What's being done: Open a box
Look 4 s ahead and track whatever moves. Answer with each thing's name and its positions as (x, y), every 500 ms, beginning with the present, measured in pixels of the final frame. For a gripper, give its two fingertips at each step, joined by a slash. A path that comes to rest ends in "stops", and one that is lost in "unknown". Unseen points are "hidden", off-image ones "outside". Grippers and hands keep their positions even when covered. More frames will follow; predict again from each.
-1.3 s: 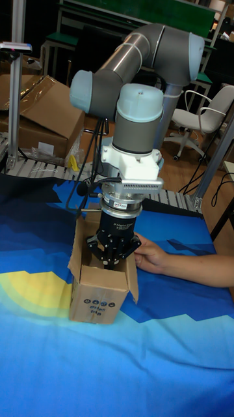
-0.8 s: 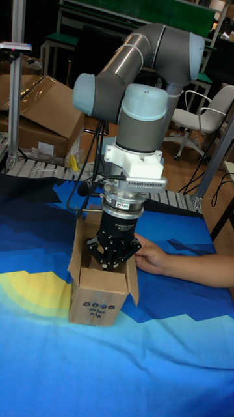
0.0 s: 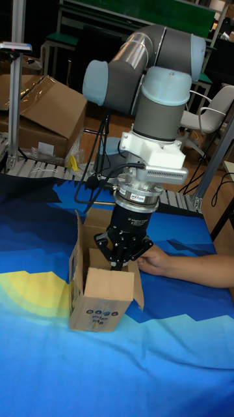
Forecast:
black two-finger gripper: (114, 276)/(117, 275) (119, 280)/(122, 279) (123, 296)/(127, 295) (123, 316)/(126, 316) (119, 329)/(123, 329) (115, 317)/(119, 317) (110, 291)/(113, 291) (108, 266)/(112, 266) (104, 252)/(108, 252)

